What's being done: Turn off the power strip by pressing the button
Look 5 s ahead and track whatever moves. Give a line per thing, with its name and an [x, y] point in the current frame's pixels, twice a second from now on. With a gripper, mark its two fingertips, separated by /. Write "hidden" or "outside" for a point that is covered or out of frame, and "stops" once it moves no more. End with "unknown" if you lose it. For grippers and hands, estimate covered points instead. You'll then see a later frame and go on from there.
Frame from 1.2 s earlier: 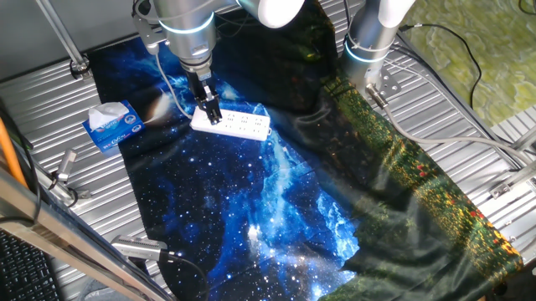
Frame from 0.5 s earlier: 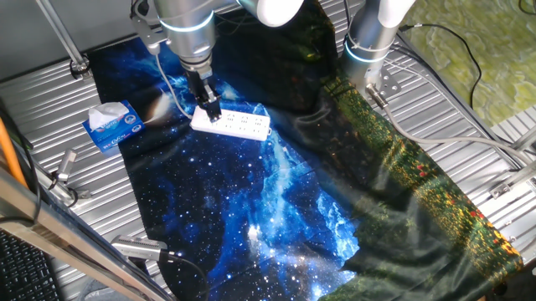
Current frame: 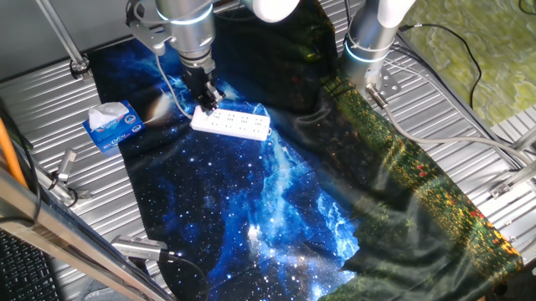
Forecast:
gripper: [211, 114]/[205, 109] [208, 112]/[208, 112] [206, 111]/[206, 111] [199, 103]/[194, 101] [191, 99]/[184, 96] [196, 105]/[179, 99] [196, 109]/[178, 103] [193, 109]/[181, 104] [192, 109]/[180, 104] stops

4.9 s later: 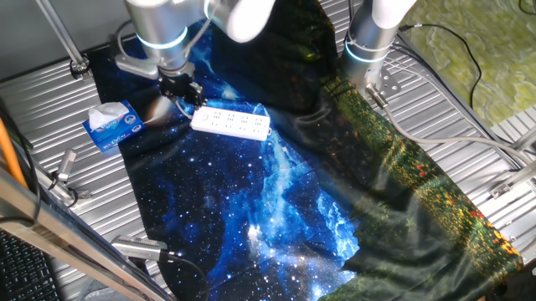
gripper: [196, 108]/[177, 102] [195, 109]/[176, 102] [196, 108]/[177, 101] [198, 109]/[179, 102] [201, 111]/[183, 105] [202, 114]/[183, 108] [205, 114]/[187, 108] [205, 115]/[186, 109] [205, 117]/[187, 111] [204, 114]/[185, 108] [200, 110]/[187, 105]

